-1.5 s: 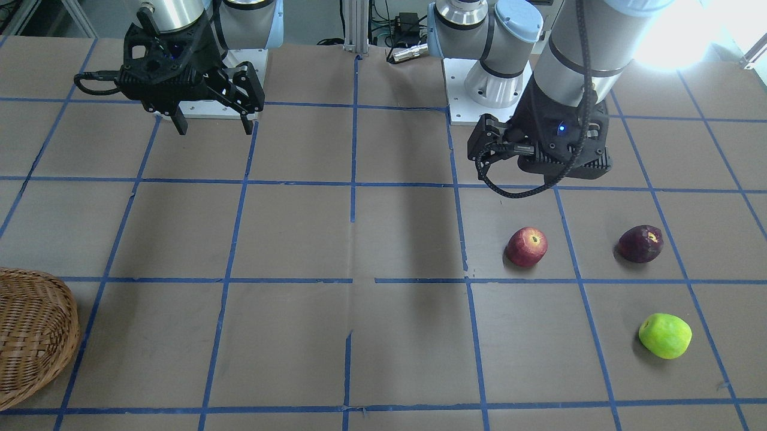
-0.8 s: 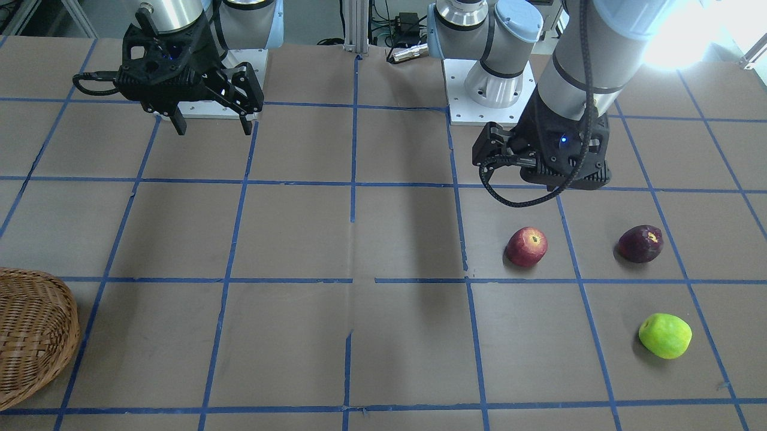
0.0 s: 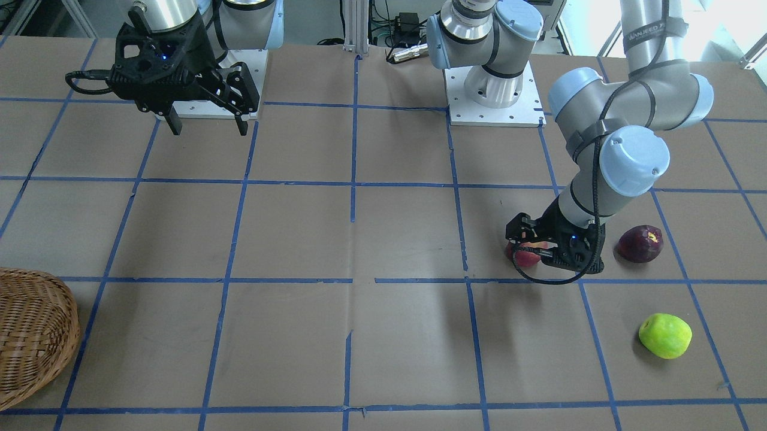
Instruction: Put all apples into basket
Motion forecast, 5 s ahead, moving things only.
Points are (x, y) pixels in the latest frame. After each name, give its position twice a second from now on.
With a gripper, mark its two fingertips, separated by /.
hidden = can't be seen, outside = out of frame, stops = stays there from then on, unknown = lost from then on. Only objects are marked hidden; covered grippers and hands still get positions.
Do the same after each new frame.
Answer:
red apple: (526, 247) (526, 247) (526, 247) (506, 247) (432, 247) (358, 247) hidden hidden (331, 248) stops
robot's left gripper: (557, 256)/(513, 246) (553, 265)/(513, 257) (542, 261)/(505, 255) (538, 257)/(508, 252) (465, 264)/(430, 260) (366, 255)/(332, 251) (351, 256)/(311, 252) (384, 265)/(340, 262) (550, 282)/(501, 275) (661, 267)/(614, 256) (695, 256)/(653, 247)
robot's right gripper: (241, 131)/(180, 130) (242, 130)/(181, 130) (242, 130)/(182, 130) (243, 130)/(183, 129) (244, 130)/(183, 130) (241, 132)/(181, 131) (244, 132)/(183, 132) (249, 149)/(190, 149) (299, 206)/(248, 209) (337, 238)/(292, 239) (344, 249)/(301, 250)

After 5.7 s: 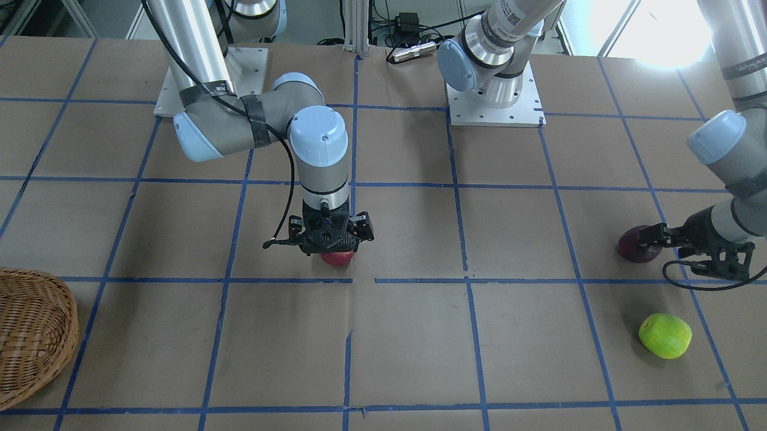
red apple: (336, 249) (338, 251) (341, 253) (344, 255) (252, 261) (160, 267) hidden hidden hidden hidden hidden
dark purple apple: (640, 243) (638, 243) (636, 243) (634, 243) (551, 245) (467, 247) (391, 240) (317, 230) (309, 231) stops
robot's left gripper: (677, 255)/(638, 248) (663, 250)/(626, 244) (651, 245)/(615, 239) (647, 243)/(615, 236) (634, 248)/(601, 236) (504, 251)/(469, 237) (357, 225)/(323, 216) (327, 224)/(294, 217) (339, 232)/(296, 223) (424, 234)/(378, 227) (602, 262)/(549, 252)
robot's right gripper: (352, 248)/(309, 251) (359, 245)/(317, 248) (365, 245)/(324, 249) (362, 248)/(325, 251) (335, 254)/(298, 255) (197, 264)/(156, 262) (59, 285)/(14, 288) outside outside outside outside

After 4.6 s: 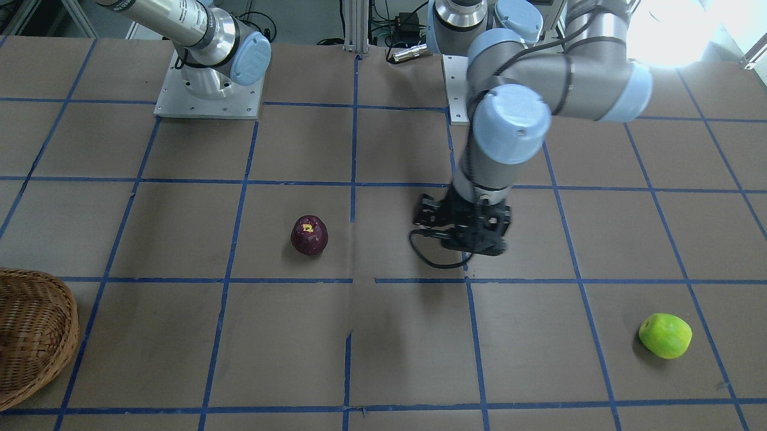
dark purple apple: (309, 235) (309, 235) (309, 235) (309, 235) (309, 235) (309, 235) (306, 237) (300, 241) (245, 257) (110, 292) (22, 328)
green apple: (665, 335) (665, 335) (665, 335) (665, 335) (665, 333) (664, 331) (640, 318) (595, 294) (533, 271) (464, 253) hidden
robot's left gripper: (474, 240)/(426, 233) (636, 277)/(583, 260) (690, 333)/(640, 304) (696, 352)/(649, 322) (688, 354)/(645, 324) (674, 351)/(639, 326) (658, 327)/(626, 306) (600, 299)/(568, 282) (549, 279)/(517, 266) (449, 260)/(415, 251) (351, 252)/(317, 244)
robot's right gripper: outside outside (104, 282)/(46, 298) (284, 243)/(233, 252) (321, 236)/(275, 240) (326, 237)/(283, 240) (328, 235)/(286, 238) (329, 238)/(290, 242) (279, 255)/(239, 258) (130, 287)/(82, 303) (46, 314)/outside

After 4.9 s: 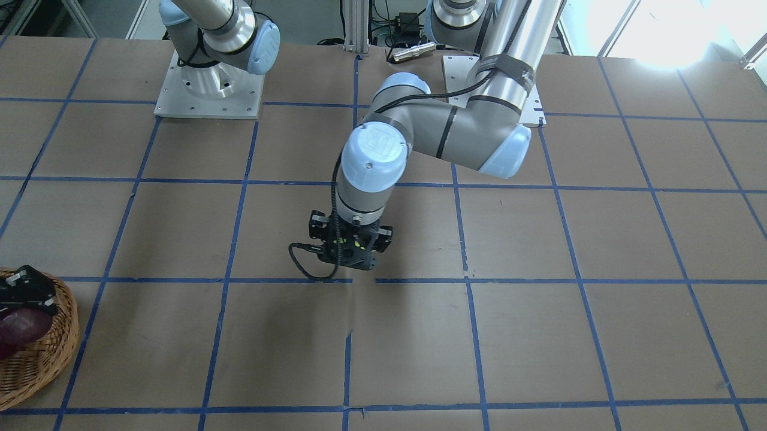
dark purple apple: (23, 324) (17, 346) (12, 365) stops
green apple: hidden hidden (319, 253) (319, 253) (319, 253) (319, 253) (319, 253) (253, 261) (161, 273) (70, 285) hidden
robot's left gripper: (362, 253)/(328, 245) (337, 252)/(305, 245) (340, 258)/(300, 250) (412, 262)/(362, 253) (517, 222)/(461, 214) (537, 200)/(479, 193) (536, 195)/(478, 188) (541, 179)/(481, 172) (547, 172)/(488, 166) (558, 167)/(499, 163) (560, 167)/(500, 163)
robot's right gripper: (49, 312)/(0, 337) (34, 311)/outside (59, 276)/(5, 310) (165, 255)/(110, 277) (303, 241)/(252, 236) (335, 251)/(291, 243) (333, 250)/(292, 242) (329, 251)/(298, 245) (290, 267)/(254, 263) (112, 280)/(68, 283) outside

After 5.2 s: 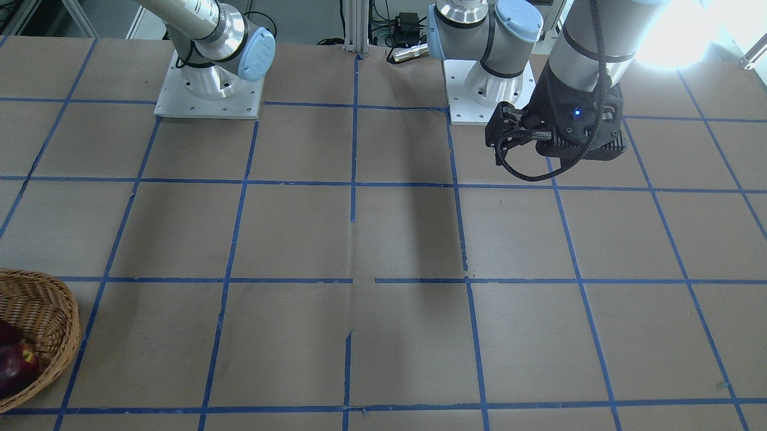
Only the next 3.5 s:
robot's right gripper: outside outside outside (40, 236)/outside (158, 173)/(83, 178) (197, 135)/(128, 139) (212, 153)/(141, 157) (222, 164)/(152, 170)

